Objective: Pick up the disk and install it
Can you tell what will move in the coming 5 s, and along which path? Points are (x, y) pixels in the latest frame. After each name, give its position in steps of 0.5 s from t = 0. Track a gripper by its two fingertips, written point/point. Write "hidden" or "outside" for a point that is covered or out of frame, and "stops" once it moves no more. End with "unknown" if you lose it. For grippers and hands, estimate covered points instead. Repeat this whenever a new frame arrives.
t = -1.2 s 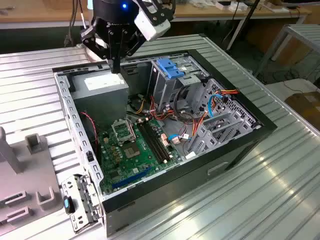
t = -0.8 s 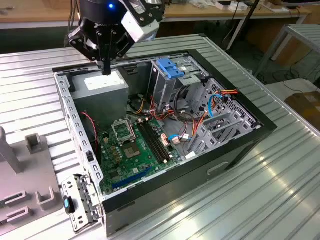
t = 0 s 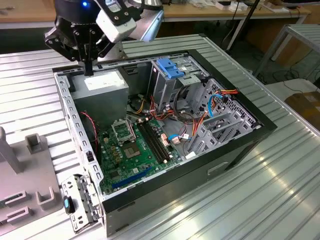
gripper: (88, 74)/(88, 74) (67, 76)/(67, 76) (46, 78)/(46, 78) (23, 80)/(23, 80) (1, 82)/(1, 82) outside outside outside outside outside outside

